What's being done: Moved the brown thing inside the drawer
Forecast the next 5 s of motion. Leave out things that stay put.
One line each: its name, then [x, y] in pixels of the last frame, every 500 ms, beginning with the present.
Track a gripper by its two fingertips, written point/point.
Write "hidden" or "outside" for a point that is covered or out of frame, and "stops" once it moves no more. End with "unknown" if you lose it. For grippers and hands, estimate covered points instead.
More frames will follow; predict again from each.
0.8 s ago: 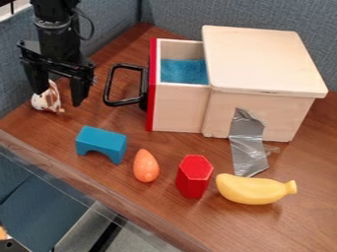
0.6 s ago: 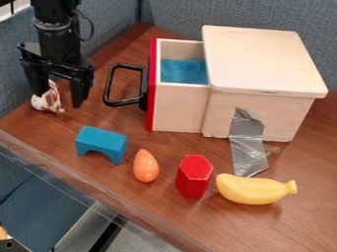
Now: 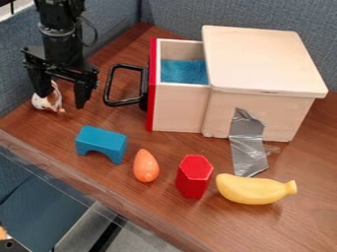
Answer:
brown and white plush toy: [47, 98] [47, 98] [43, 97] [47, 98] [61, 97] [86, 72] [110, 40] [133, 22] [158, 42] [177, 49] [185, 68]
black robot gripper: [45, 96]/[80, 107] [43, 92]/[78, 102] [29, 93]/[65, 106] [36, 98]/[57, 108] [51, 98]/[62, 104] [75, 73]/[84, 76] [94, 40]/[103, 43] [115, 20]/[123, 23] [142, 41]/[150, 43] [162, 48]/[169, 50] [158, 44]/[176, 48]

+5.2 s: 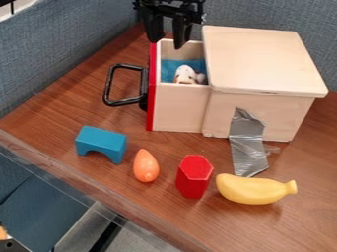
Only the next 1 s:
black robot gripper: [155, 42]/[178, 48] [137, 22]/[168, 33] [131, 17]/[158, 31]

